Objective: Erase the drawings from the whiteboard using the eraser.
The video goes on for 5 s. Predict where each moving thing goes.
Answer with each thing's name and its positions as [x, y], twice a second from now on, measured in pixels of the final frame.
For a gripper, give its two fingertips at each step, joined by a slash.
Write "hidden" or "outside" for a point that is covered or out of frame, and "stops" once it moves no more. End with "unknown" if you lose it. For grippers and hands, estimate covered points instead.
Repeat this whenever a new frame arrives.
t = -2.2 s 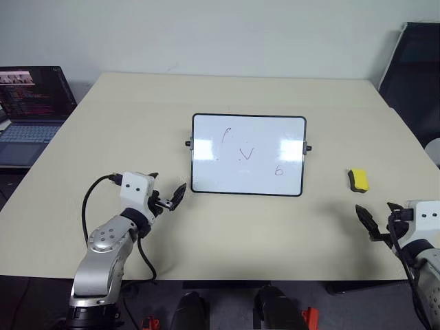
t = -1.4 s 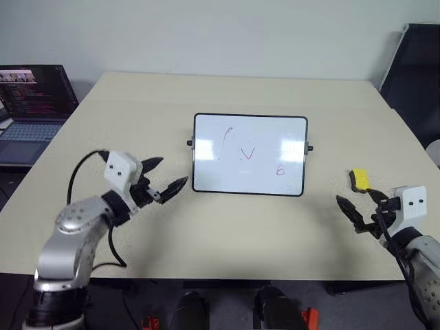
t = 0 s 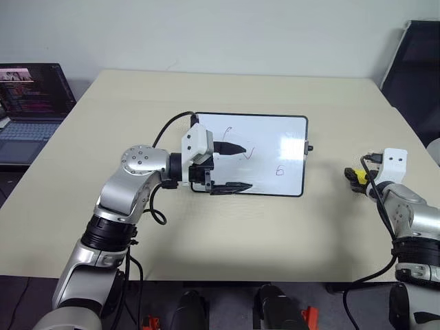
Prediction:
left gripper: [246, 151]/[252, 185] [244, 151]/[251, 185] [241, 152]/[248, 185] [238, 153]/[245, 186] [237, 153]/[245, 186] [239, 151]/[246, 185] stops
right gripper: [345, 168]/[374, 168] [344, 172]/[372, 172] [343, 174]/[372, 174] [345, 173]/[374, 175] [348, 169]/[376, 171] [348, 168]/[375, 169] [345, 171]/[373, 170] [345, 172]/[371, 171] [343, 174]/[365, 171] [343, 172]/[364, 169] [340, 170]/[365, 167]

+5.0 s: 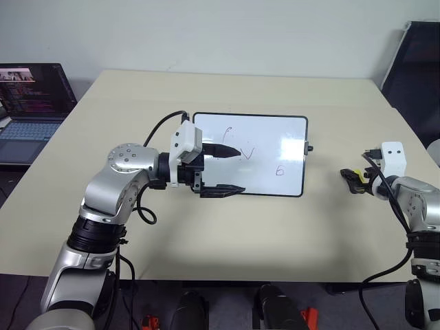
yellow and black eraser: [355, 181] [355, 181] [354, 179] [332, 176] [293, 170] [290, 168] [283, 182] [282, 180] [289, 173] [288, 179] [281, 179]
left gripper: [241, 153]/[245, 189] [241, 154]/[245, 189] [231, 157]/[238, 191] [209, 163]/[222, 192] [209, 163]/[221, 193] [221, 163]/[229, 194] [218, 158]/[226, 188] [219, 160]/[226, 190] [217, 159]/[225, 189] [205, 158]/[217, 185] [191, 162]/[208, 186]
right gripper: [340, 170]/[365, 167] [343, 173]/[363, 171] [342, 171]/[357, 170] [318, 169]/[334, 167] [281, 170]/[295, 163] [282, 174]/[295, 164] [277, 188]/[289, 177] [275, 185]/[288, 174] [283, 179]/[295, 167] [279, 182]/[292, 172] [268, 178]/[281, 170]

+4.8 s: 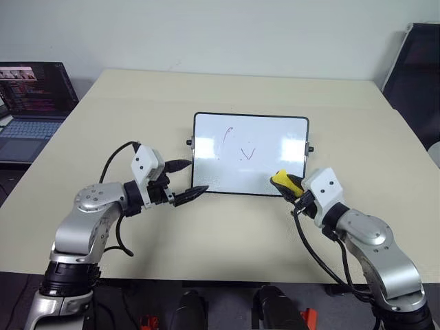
yellow and black eraser: [287, 184] [269, 169] [264, 156] [258, 142] [251, 166] [253, 166] [258, 171] [261, 169] [256, 155] [239, 145] [226, 154]
left gripper: [192, 162]/[209, 186] [188, 162]/[206, 185] [191, 161]/[209, 185] [195, 159]/[211, 184] [195, 160]/[211, 185] [195, 162]/[210, 187] [185, 160]/[202, 184] [176, 160]/[194, 182] [175, 159]/[195, 180] [178, 161]/[197, 184] [181, 163]/[199, 186]
right gripper: [273, 183]/[287, 175] [257, 169]/[269, 159] [255, 159]/[266, 148] [253, 148]/[263, 136] [246, 171]/[255, 160] [247, 171]/[257, 160] [247, 173]/[259, 162] [248, 171]/[261, 160] [245, 156]/[257, 146] [231, 149]/[241, 138] [223, 159]/[230, 148]

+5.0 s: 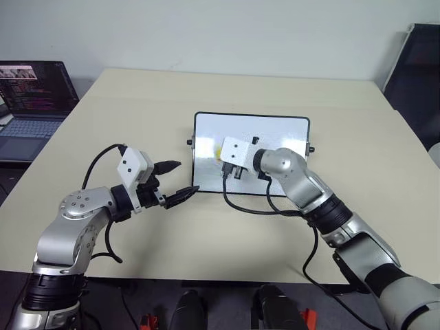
yellow and black eraser: [226, 154] [229, 155] [226, 140] [223, 143] [221, 143] [221, 158] [261, 154] [337, 184] [344, 197] [342, 197] [340, 196]
left gripper: [181, 163]/[199, 186] [181, 167]/[199, 191] [181, 171]/[197, 194] [180, 171]/[196, 195] [180, 167]/[197, 190] [180, 155]/[198, 177] [197, 151]/[213, 176] [246, 161]/[251, 194] [287, 180]/[281, 217] [275, 176]/[274, 210] [192, 166]/[212, 183]
right gripper: [223, 159]/[230, 148] [225, 160]/[232, 148] [221, 146]/[230, 134] [219, 148]/[227, 137] [217, 149]/[225, 137] [217, 163]/[225, 151] [251, 156]/[264, 147] [325, 178]/[341, 176] [333, 188]/[353, 188] [331, 187]/[362, 187] [340, 194]/[377, 197]

